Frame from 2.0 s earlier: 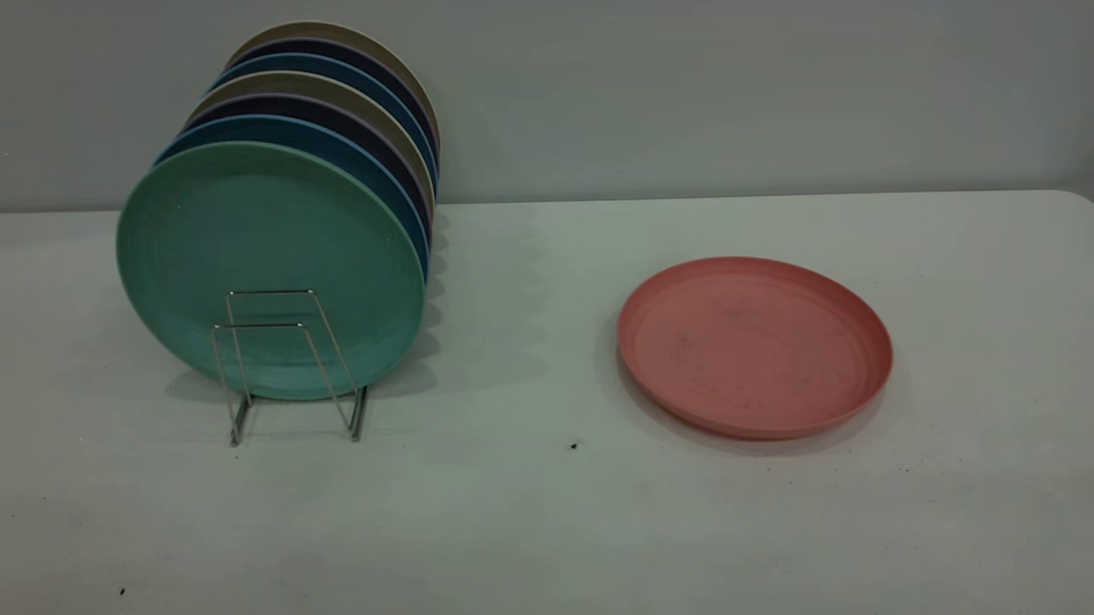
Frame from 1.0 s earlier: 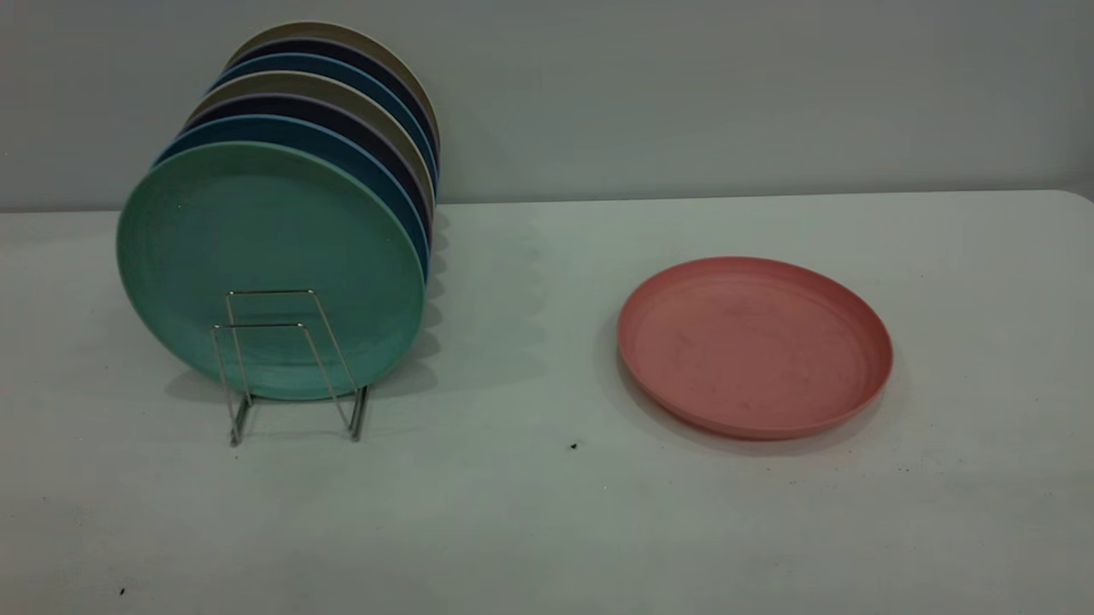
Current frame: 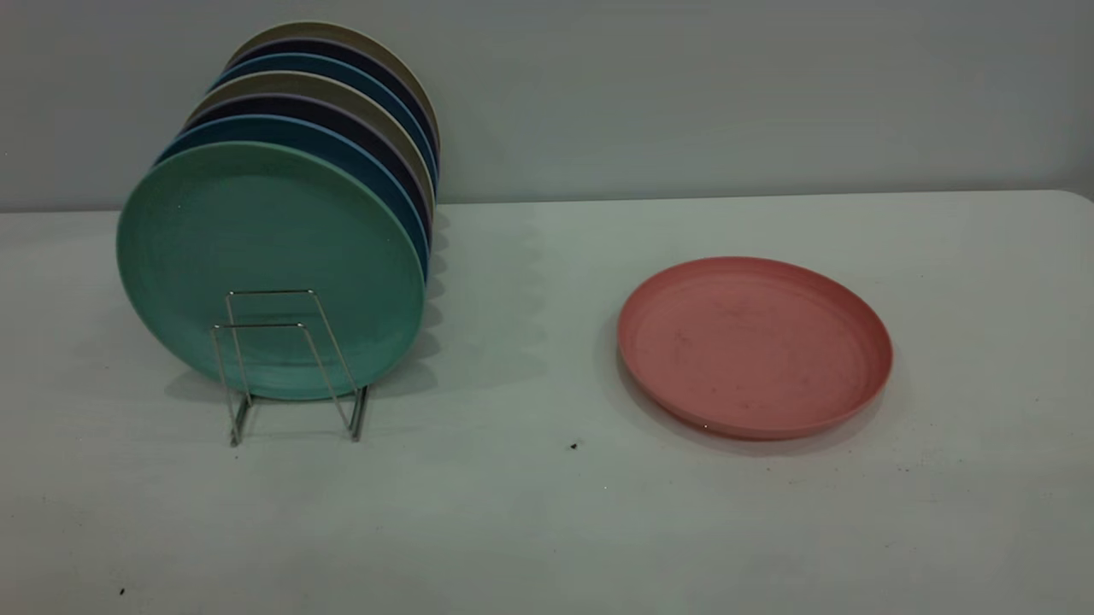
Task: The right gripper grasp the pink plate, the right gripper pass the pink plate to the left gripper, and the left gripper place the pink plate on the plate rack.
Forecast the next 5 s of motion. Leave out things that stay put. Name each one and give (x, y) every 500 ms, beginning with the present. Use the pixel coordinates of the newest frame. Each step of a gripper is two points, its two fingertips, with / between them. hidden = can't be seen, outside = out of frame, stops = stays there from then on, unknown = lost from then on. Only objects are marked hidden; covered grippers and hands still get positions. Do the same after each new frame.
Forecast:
pink plate: (754, 347) (754, 347) (754, 347) (754, 347) (754, 347) (754, 347) (745, 347) (734, 371) (695, 357) (649, 333) (569, 292)
robot's left gripper: outside outside outside outside outside/(0, 24) outside/(0, 26) outside/(1, 28) outside/(6, 25) (124, 185)/(180, 140) (250, 237)/(299, 188) (260, 219)/(308, 169)
robot's right gripper: outside outside (991, 188)/(1040, 203) (962, 255)/(993, 283) (923, 307)/(953, 332) (892, 321)/(922, 345) (839, 349)/(858, 364) (832, 374)/(834, 375) (846, 341)/(847, 342) (781, 315)/(783, 316) (692, 289)/(693, 290)

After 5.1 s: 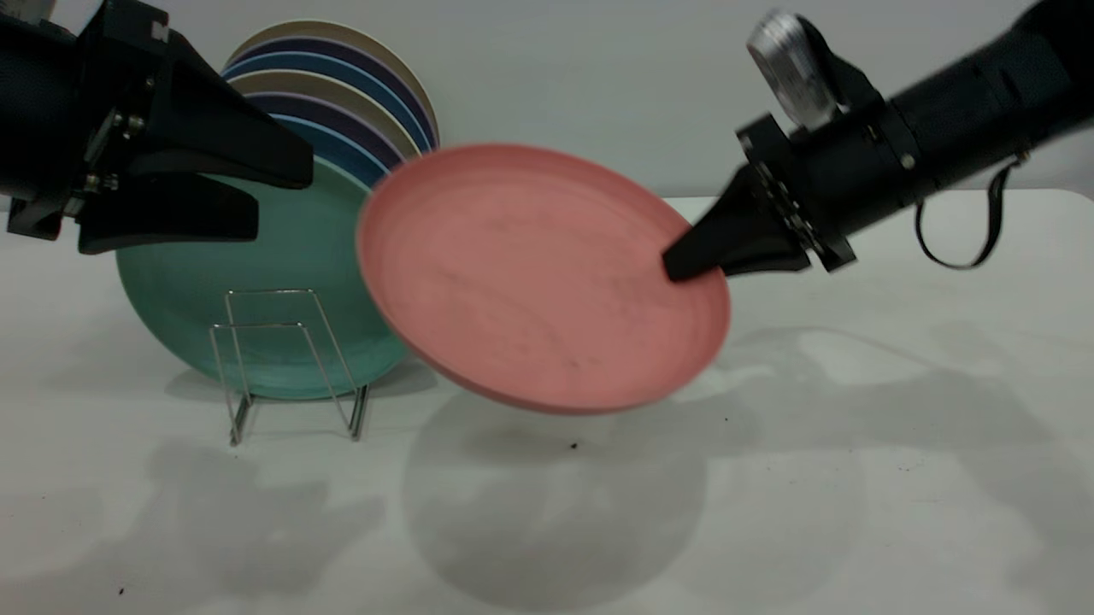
pink plate: (544, 278) (440, 260) (347, 215) (334, 214) (333, 219) (281, 190) (230, 161) (187, 133) (181, 107) (188, 131) (199, 175)
robot's left gripper: (259, 219)/(307, 169) (258, 218)/(304, 171) (266, 211)/(297, 179) (268, 199)/(280, 187) (267, 200)/(278, 190) (250, 170)/(261, 165) (177, 80)/(178, 91) (175, 23)/(171, 42) outside/(168, 14) (193, 55)/(191, 73) (206, 90)/(204, 107)
robot's right gripper: (671, 266)/(672, 267) (591, 253)/(593, 254) (518, 222)/(520, 224) (508, 206)/(519, 221) (588, 145)/(611, 198) (818, 300)/(838, 317) (893, 352)/(901, 356) (906, 363)/(908, 364) stops

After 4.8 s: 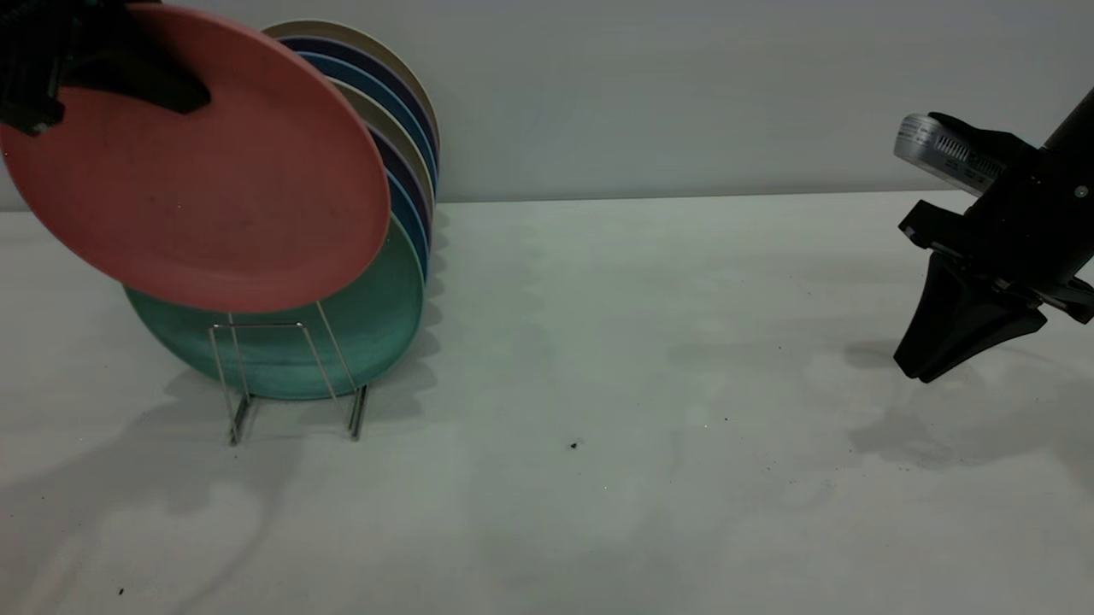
pink plate: (195, 159) (204, 199) (210, 238) (219, 285) (223, 279) (251, 294) (257, 302) stops
robot's left gripper: (201, 78)/(200, 95) (215, 121)/(213, 138) (220, 155)/(218, 171) (220, 135)/(214, 176) (218, 100)/(214, 146) (225, 92)/(222, 138) outside/(206, 19) outside outside outside outside
robot's right gripper: (906, 365)/(909, 366) (905, 365)/(910, 367) (905, 365)/(911, 367) (904, 365)/(912, 367) (904, 362)/(912, 365) (903, 362)/(912, 365) (917, 336)/(927, 339) (925, 132)/(940, 132) outside outside outside

